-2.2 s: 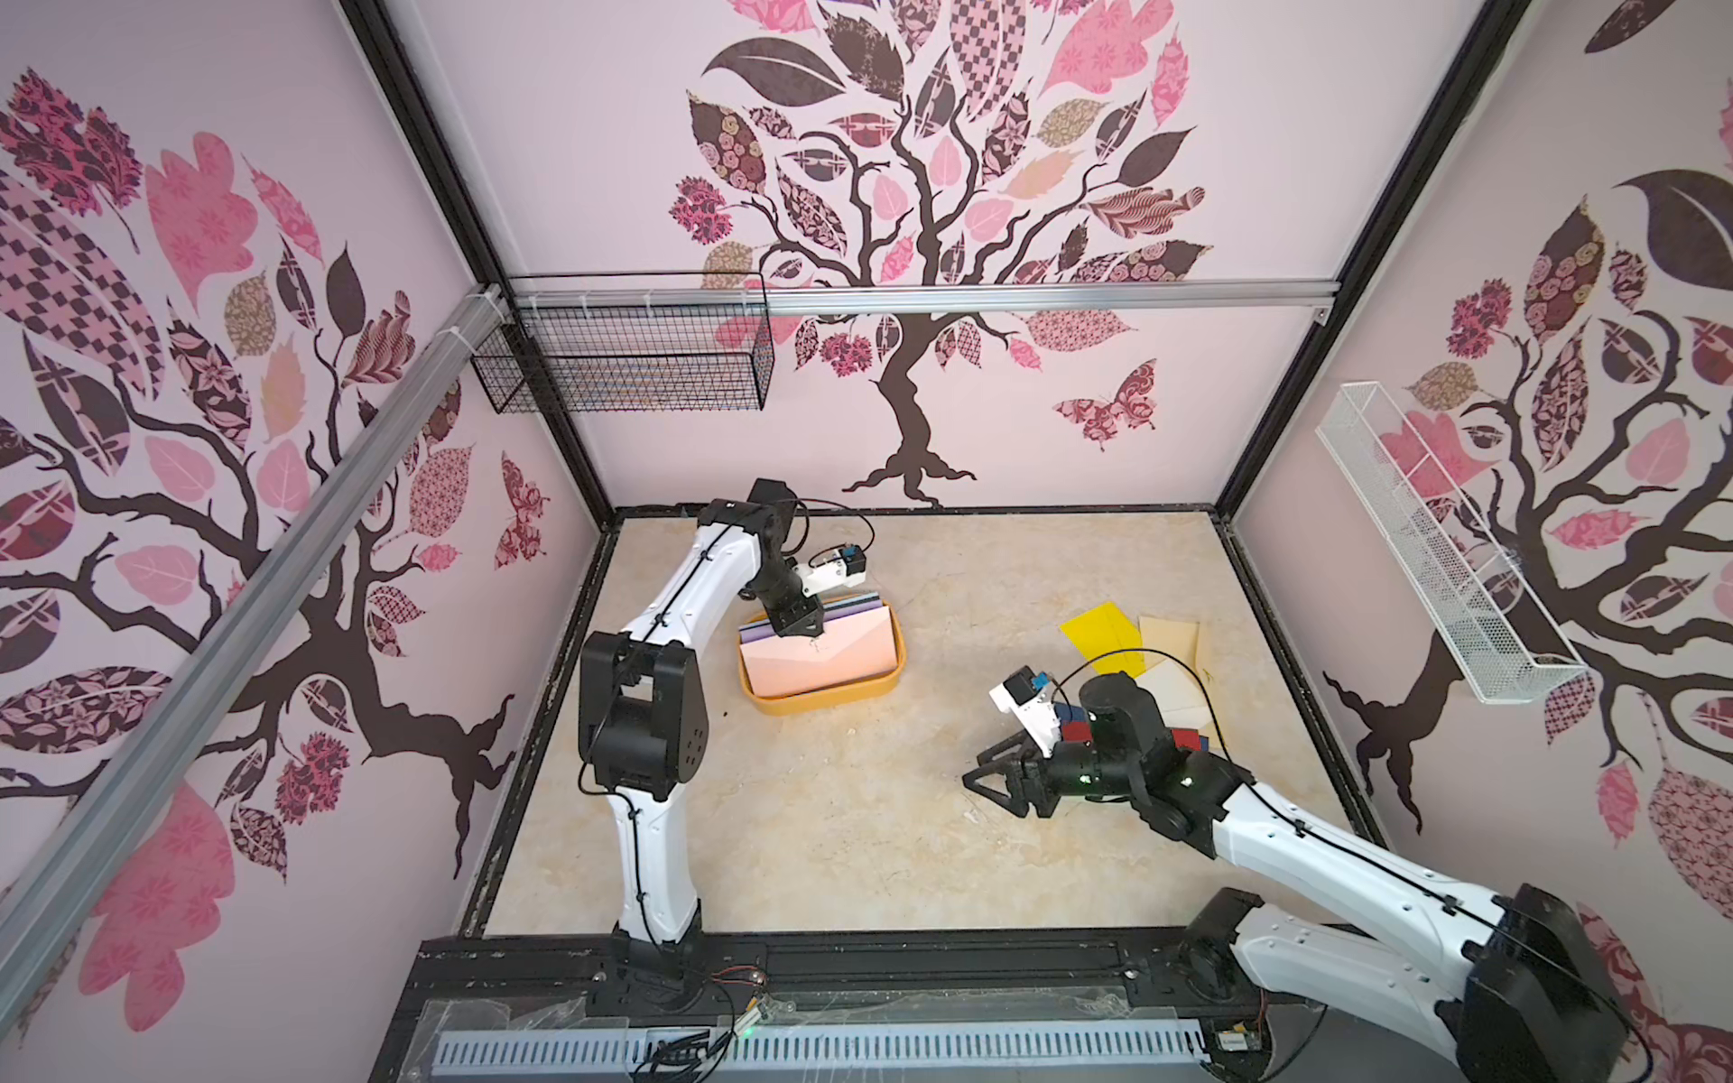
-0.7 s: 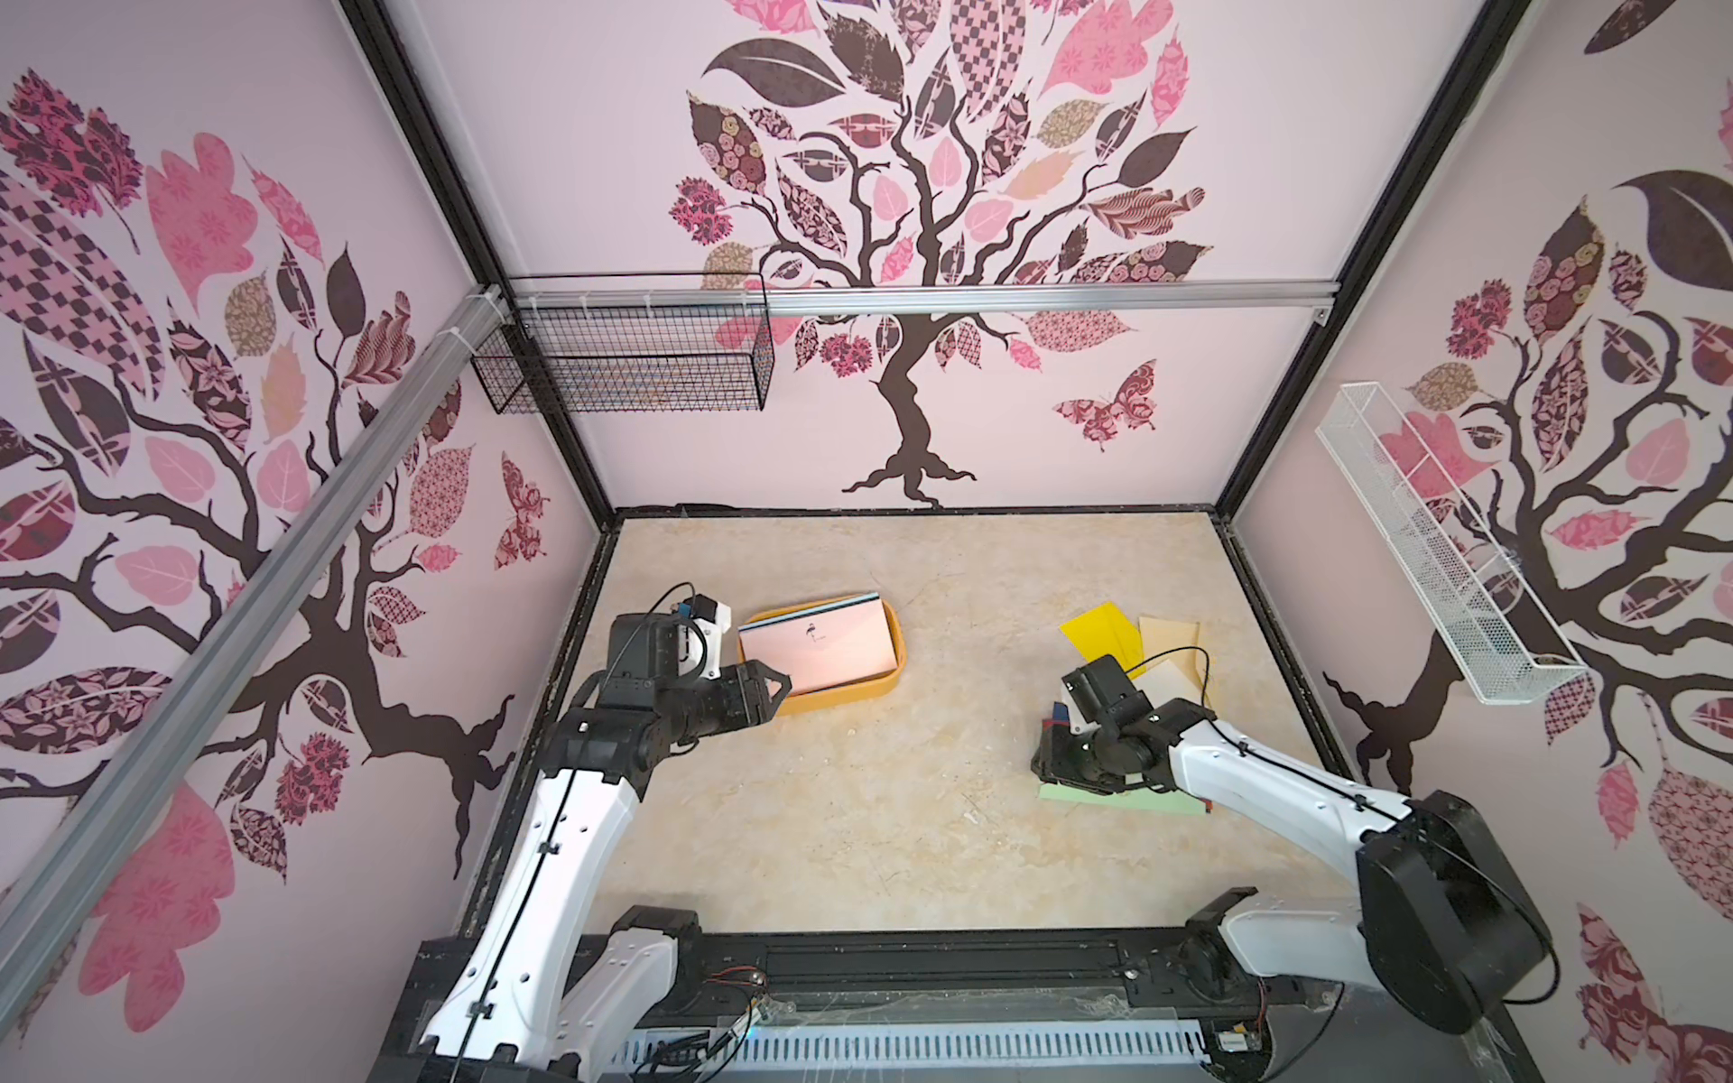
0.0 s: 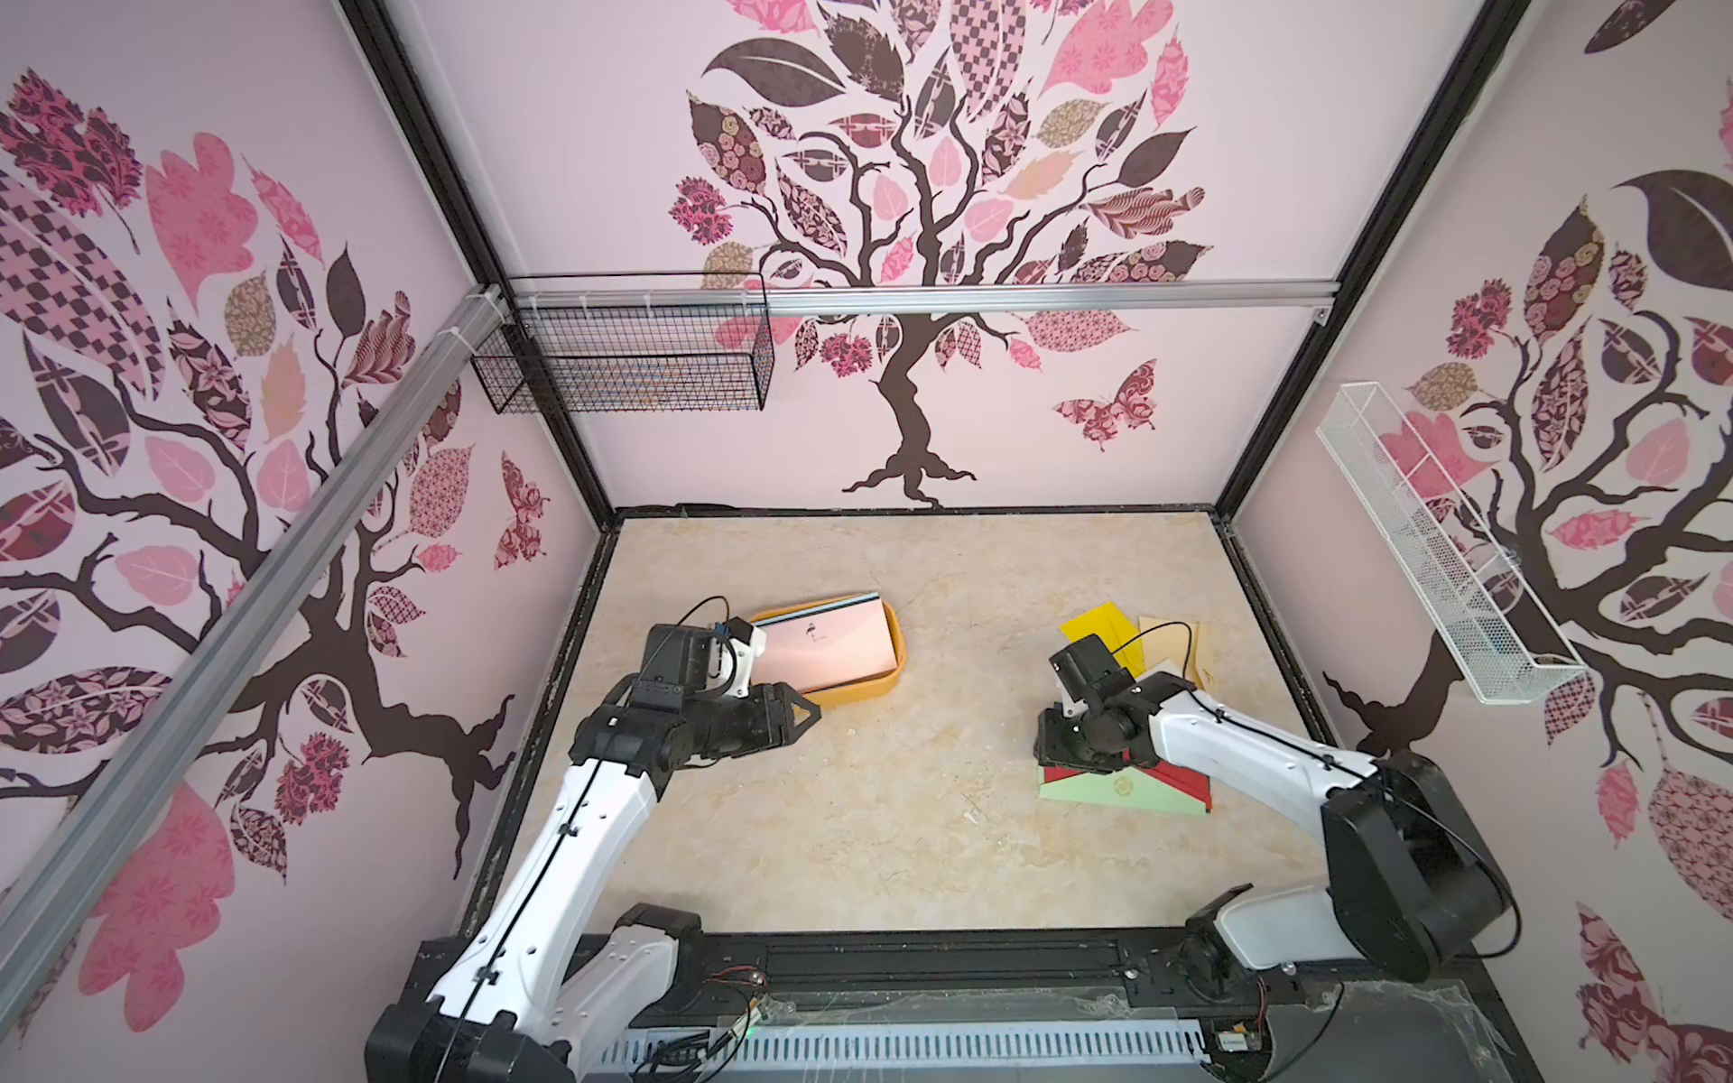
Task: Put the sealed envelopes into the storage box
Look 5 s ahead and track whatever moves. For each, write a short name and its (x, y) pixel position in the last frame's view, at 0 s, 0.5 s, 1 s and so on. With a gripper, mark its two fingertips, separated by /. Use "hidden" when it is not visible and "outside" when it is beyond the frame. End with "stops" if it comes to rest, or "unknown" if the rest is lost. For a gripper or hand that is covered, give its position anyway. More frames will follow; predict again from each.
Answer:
red envelope: (1124, 772) (1094, 792) (1041, 816) (1034, 818) (1031, 816) (1004, 808) (966, 797) (965, 792) (969, 788) (973, 782) (978, 777)
dark blue envelope: hidden hidden hidden (1037, 801) (1034, 801) (1002, 797) (960, 788) (962, 784) stops
light green envelope: (1121, 774) (1091, 797) (1039, 825) (1034, 828) (1033, 828) (1010, 820) (976, 806) (975, 804) stops
cream white envelope: (1140, 715) (1112, 727) (1065, 747) (1059, 750) (1054, 748) (1007, 741) (942, 731) stops
robot's left gripper: (788, 722)/(819, 714) (803, 731)/(833, 722) (795, 725)/(825, 716) (851, 771)/(877, 766) (889, 810)/(915, 808) (885, 805)/(912, 803) (860, 824)/(889, 821) (912, 797)/(939, 798) (902, 796)/(936, 798) (914, 803)/(942, 804) (935, 795)/(960, 792)
robot's right gripper: (1036, 751)/(1068, 756) (1010, 804)/(1037, 804) (943, 845)/(968, 832) (1061, 772)/(1092, 782) (1061, 779)/(1090, 790) (1021, 765)/(1049, 771) (958, 719)/(987, 720) (1049, 775)/(1081, 784) (1024, 785)/(1053, 796) (1006, 768)/(1033, 779) (1005, 767)/(1031, 777)

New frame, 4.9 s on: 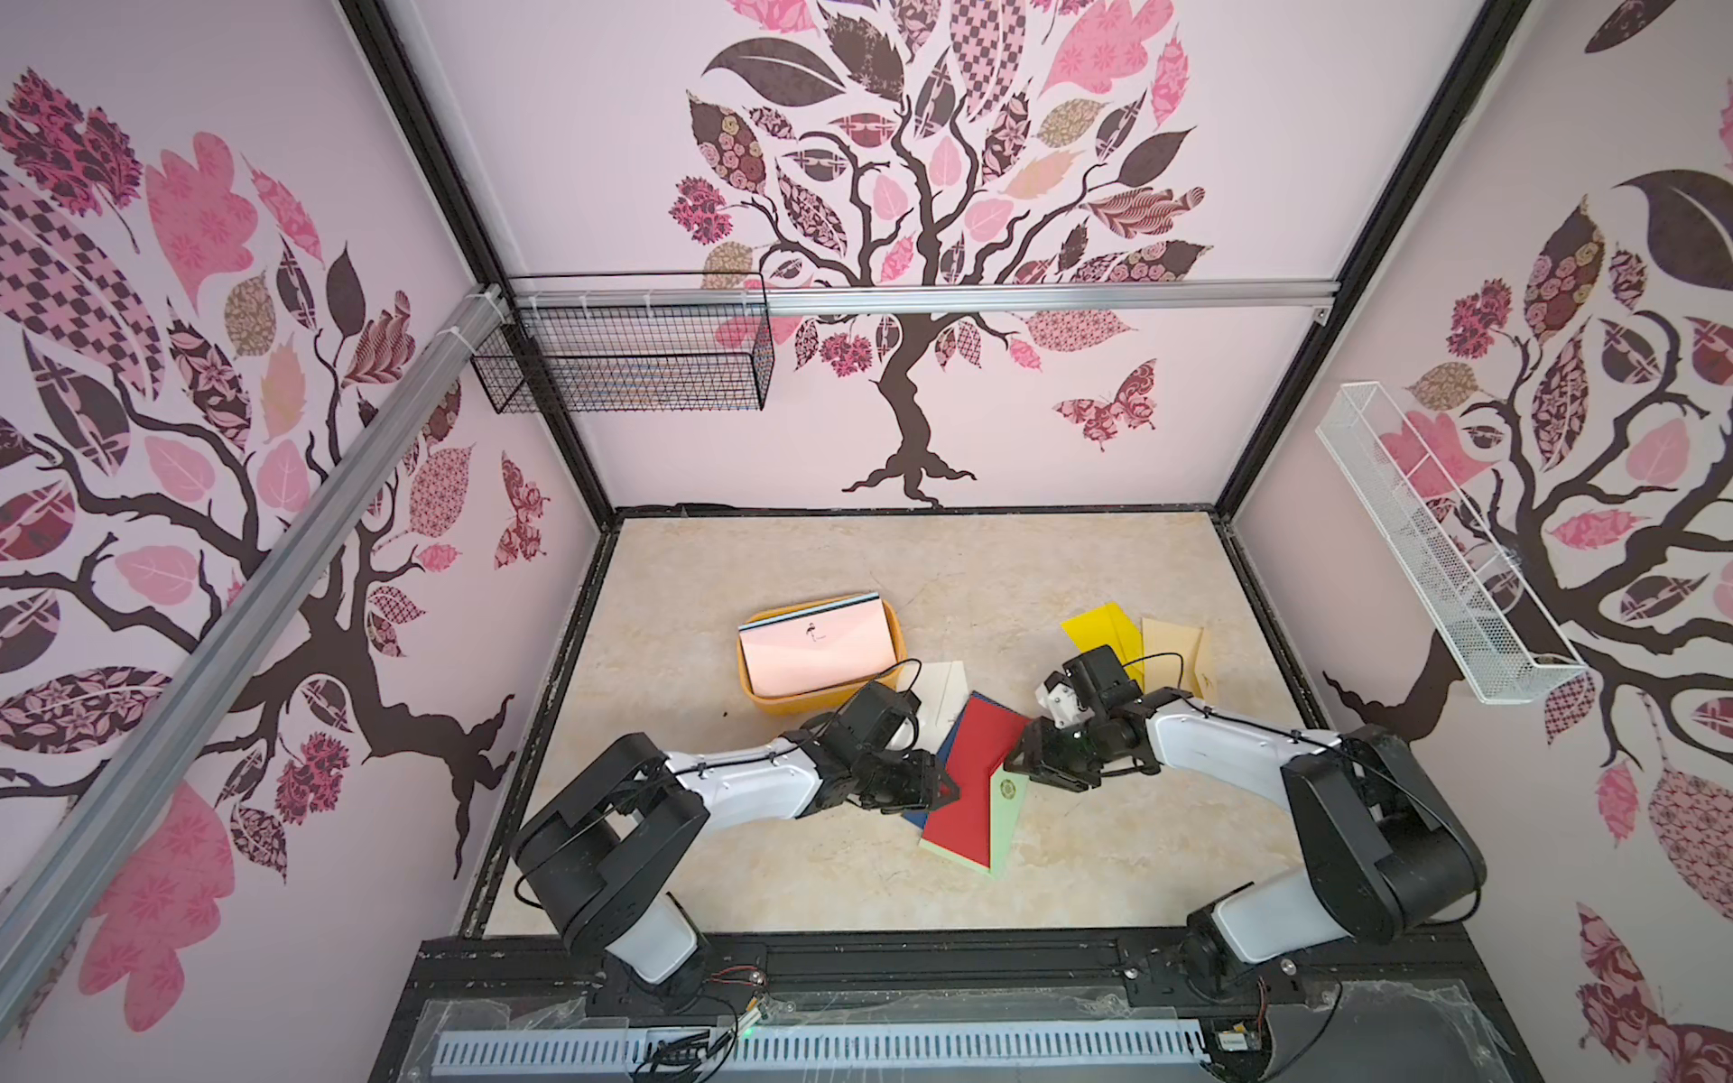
red envelope: (978, 777) (978, 777) (979, 775) (981, 774) (984, 773) (979, 757) (956, 712) (944, 681) (956, 663) (924, 599) (868, 583)
robot's left gripper: (933, 797)/(958, 794) (923, 801)/(949, 799) (936, 802)/(960, 799) (945, 791)/(966, 787) (954, 794)/(967, 791) (958, 780)/(959, 780) (906, 712)/(906, 712) (909, 720)/(910, 720) (896, 718)/(914, 721) (746, 713)/(791, 710) (726, 722)/(772, 725)
robot's right gripper: (1005, 767)/(1032, 777) (1004, 766)/(1030, 777) (1003, 766)/(1030, 776) (1003, 766)/(1029, 776) (1003, 766)/(1029, 776) (1007, 767)/(1037, 777) (998, 708)/(1020, 715) (976, 699)/(980, 697) (984, 689)/(985, 689) (946, 598)/(946, 598) (886, 581)/(886, 579)

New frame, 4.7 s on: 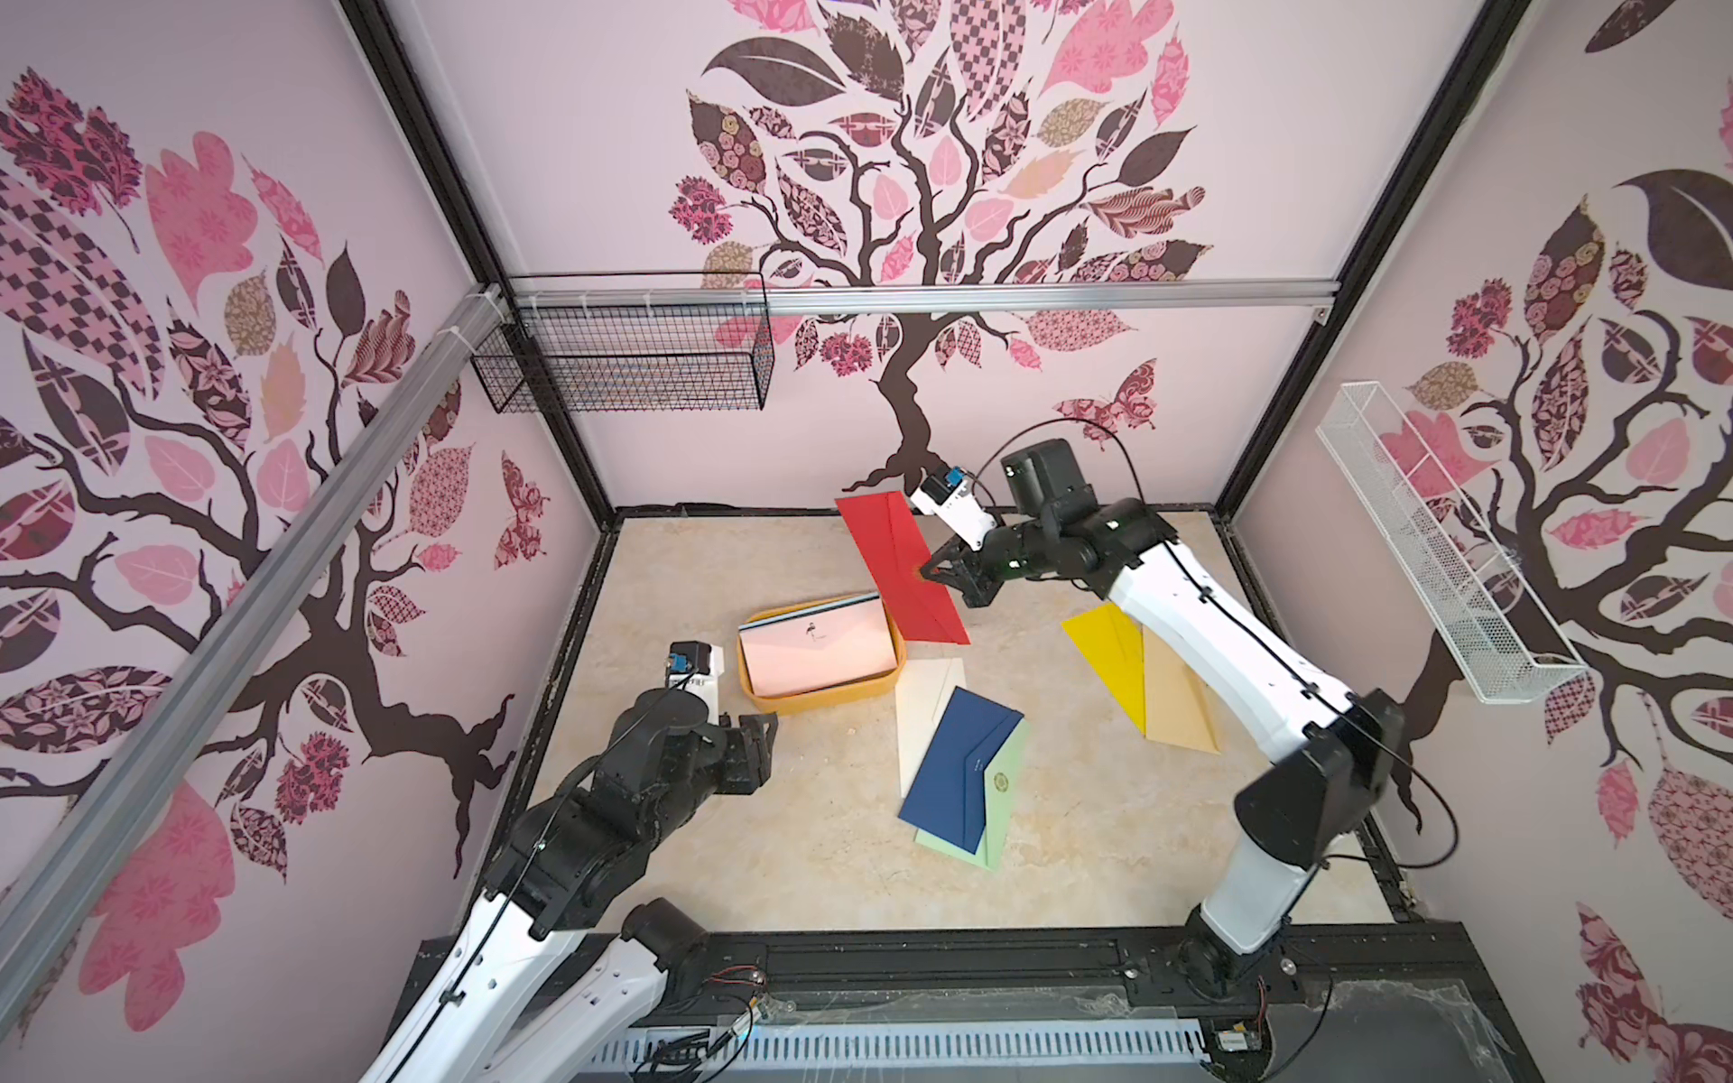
red envelope: (902, 569) (845, 593) (838, 620) (831, 650) stops
robot's left gripper: (729, 720)/(776, 720) (728, 724)/(774, 727) (730, 722)/(776, 726) (729, 722)/(775, 726) (729, 723)/(775, 727) (730, 723)/(776, 727) (735, 710)/(786, 720) (732, 629)/(775, 620) (743, 609)/(776, 598) (747, 618)/(773, 610) (764, 615)/(766, 615)
robot's right gripper: (921, 572)/(922, 571) (865, 592)/(865, 591) (859, 618)/(859, 617) (848, 651)/(848, 650) (846, 658)/(843, 643) (833, 634)/(831, 625) (817, 627)/(819, 608) (923, 645)/(936, 631) (968, 715)/(980, 699) stops

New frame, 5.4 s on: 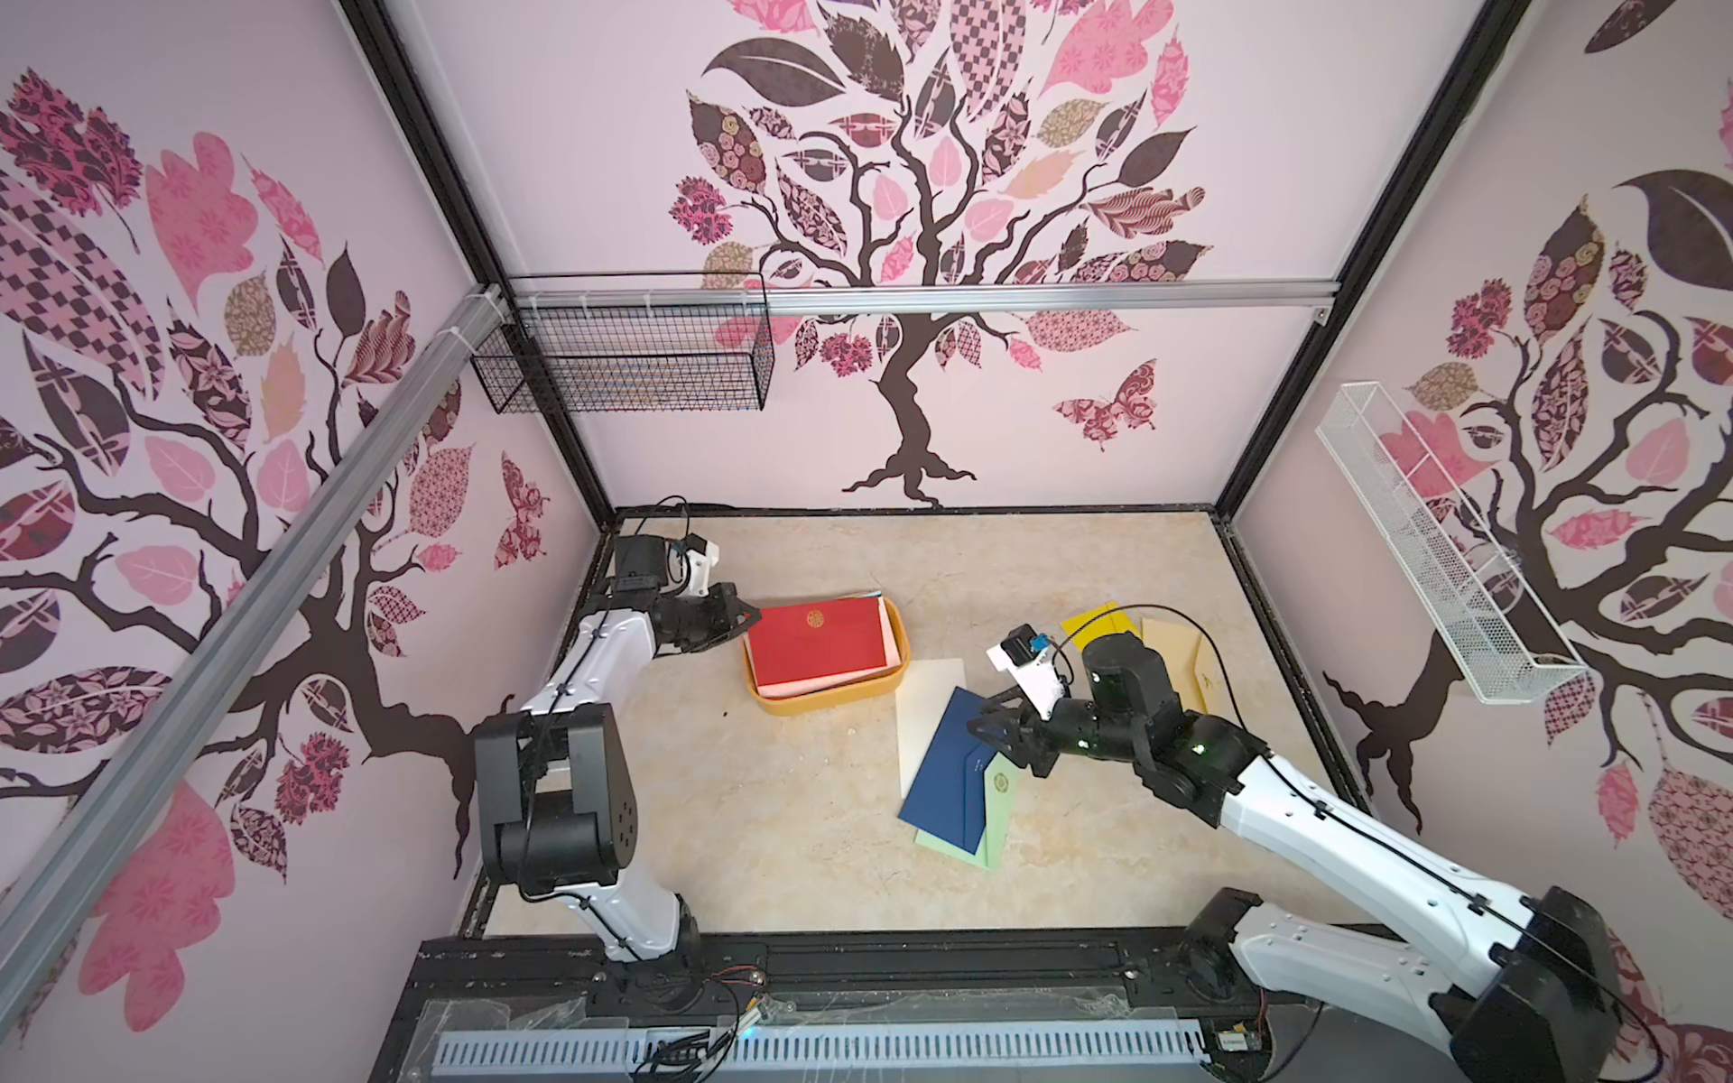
robot's left gripper: (755, 613)/(756, 612) (760, 604)/(762, 603) (750, 626)/(765, 617) (713, 610)/(738, 601) (870, 737)/(897, 734) (887, 776)/(916, 772) (893, 781)/(922, 776) (902, 787)/(930, 781) (901, 789)/(929, 784) (904, 796)/(931, 790) (921, 779)/(943, 774)
robot's right gripper: (967, 725)/(980, 708) (966, 727)/(979, 710) (966, 728)/(978, 710) (970, 720)/(991, 706) (999, 756)/(1025, 753) (987, 768)/(1004, 768) (988, 788)/(997, 788) stops

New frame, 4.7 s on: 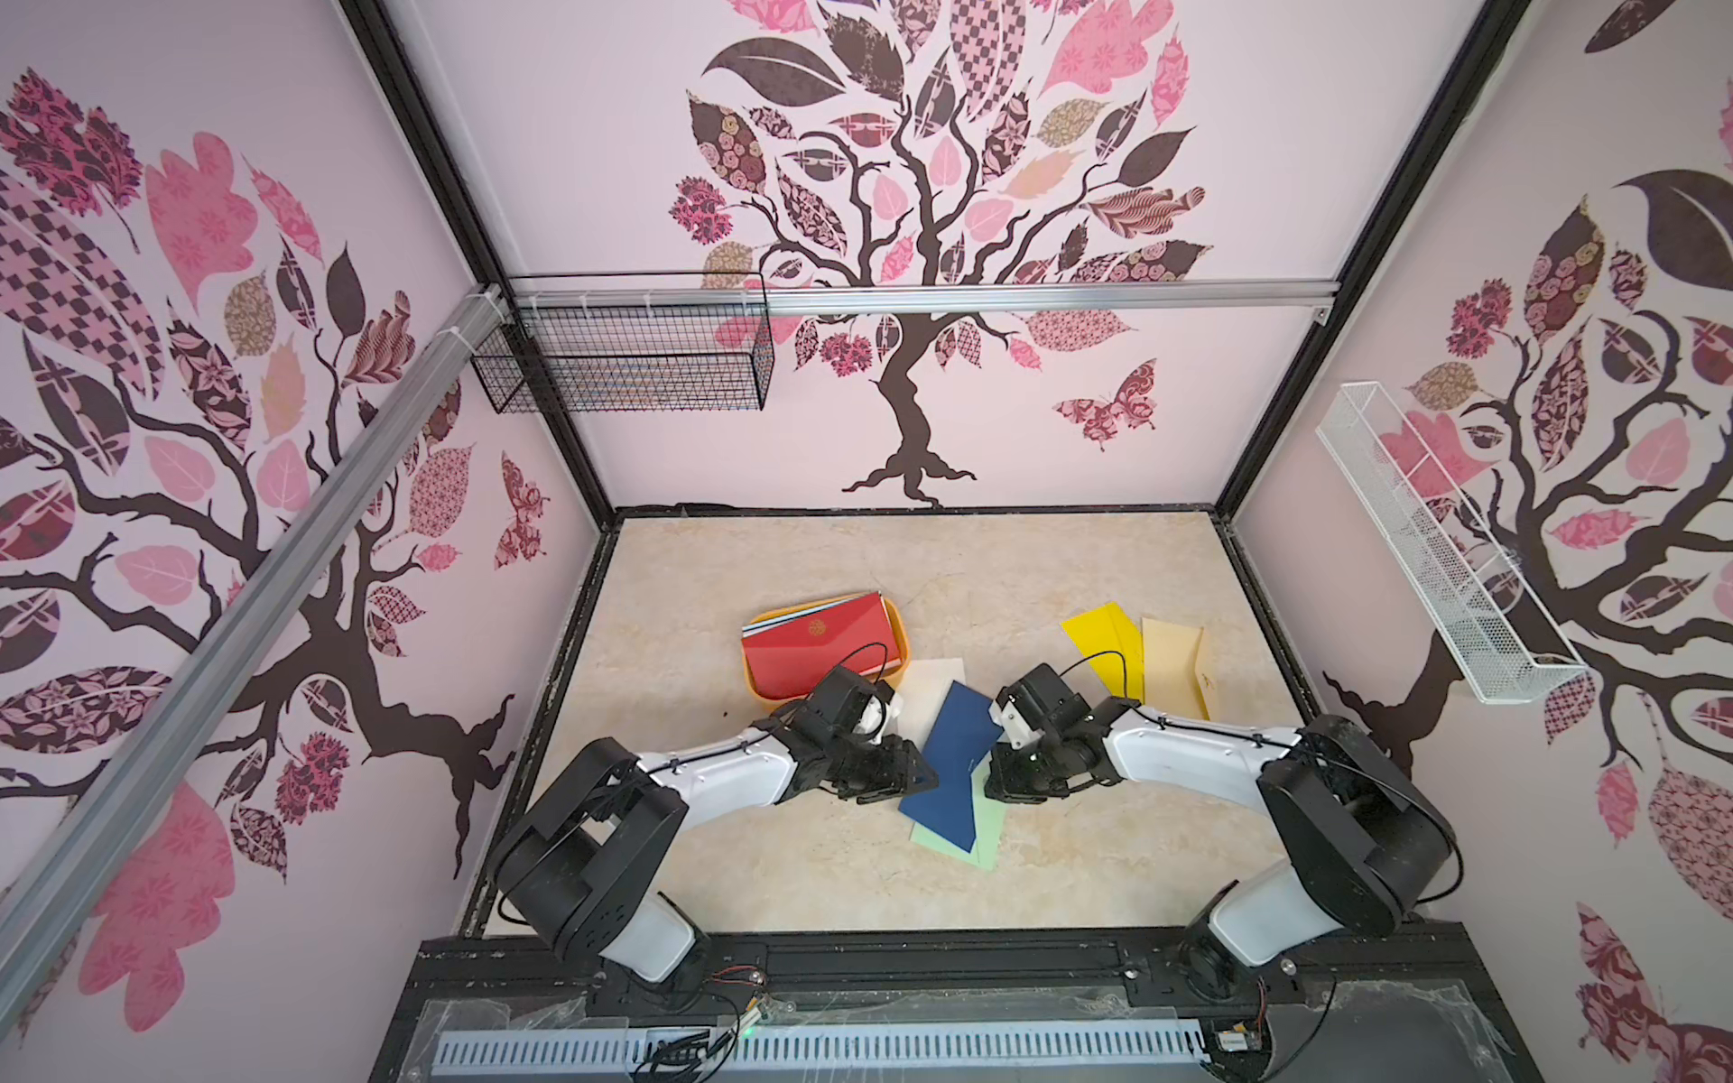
dark blue envelope: (950, 766) (953, 764) (946, 748) (930, 675) (937, 673) (940, 675) (944, 676) (943, 638) (899, 596) (860, 596) (839, 619)
robot's left gripper: (912, 787)/(937, 781) (925, 779)/(939, 776) (926, 768)/(927, 768) (896, 700)/(897, 700) (895, 719)/(895, 719) (893, 718)/(894, 719) (894, 722)/(895, 723) (841, 705)/(874, 711) (726, 727)/(779, 715) stops
robot's right gripper: (985, 793)/(993, 794) (985, 794)/(993, 794) (982, 785)/(1003, 784) (982, 716)/(1003, 704) (981, 707)/(991, 690) (981, 698)/(989, 684) (976, 689)/(978, 684) (973, 656)/(974, 655) (914, 607)/(915, 606) (874, 586)/(875, 585) (860, 610)/(860, 609)

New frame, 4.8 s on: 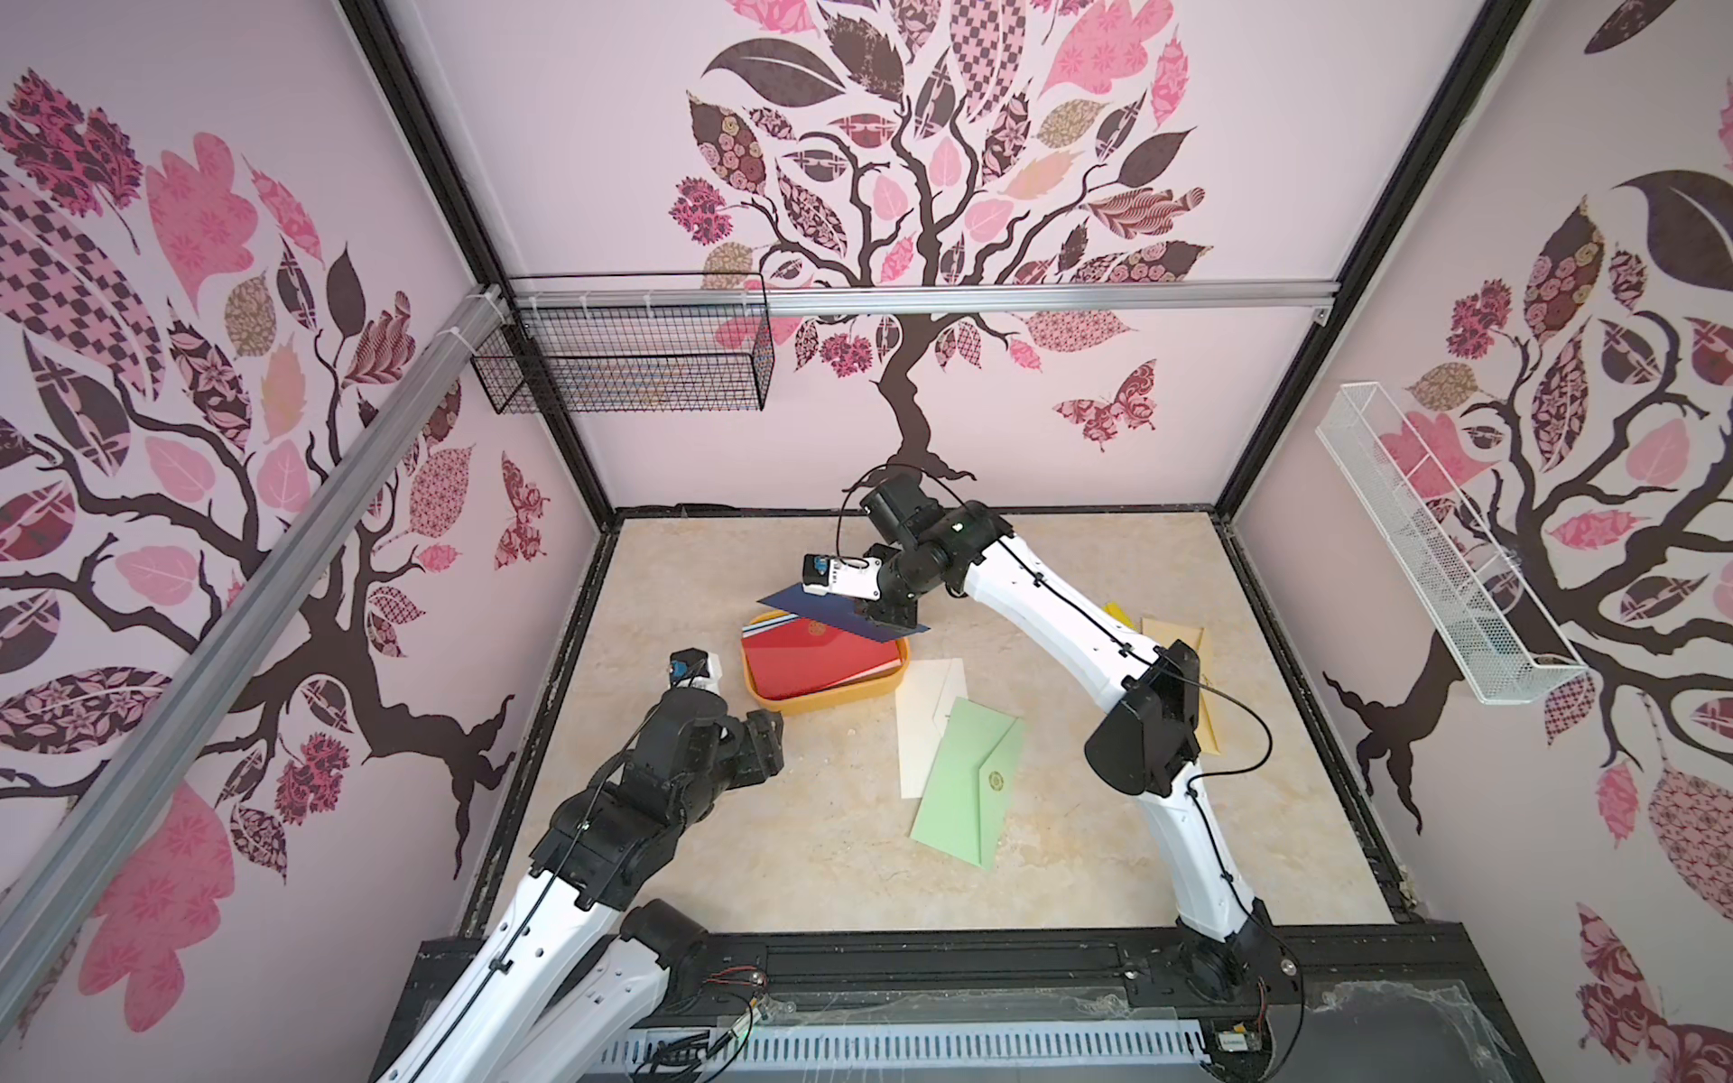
dark blue envelope: (842, 612) (835, 629) (827, 646) stops
light green envelope: (967, 782) (967, 782) (967, 782) (967, 782) (967, 782) (967, 782) (967, 782) (966, 782) (964, 783) (959, 780) (951, 751)
robot's left gripper: (729, 729)/(780, 719) (731, 728)/(782, 718) (733, 728)/(784, 718) (733, 728)/(784, 719) (741, 725)/(788, 713) (854, 775)/(887, 771) (888, 792)/(920, 787) (903, 805)/(931, 800) (925, 804)/(949, 799) (932, 806)/(934, 806) (934, 779)/(935, 779)
robot's right gripper: (860, 609)/(860, 607) (859, 622)/(859, 620) (852, 631)/(851, 624) (851, 625)/(850, 606) (898, 588)/(912, 575) (981, 679)/(1001, 677) (999, 768)/(1011, 770) (995, 784)/(997, 785) (989, 788)/(990, 789) (986, 788)/(989, 789) (985, 760)/(1004, 764)

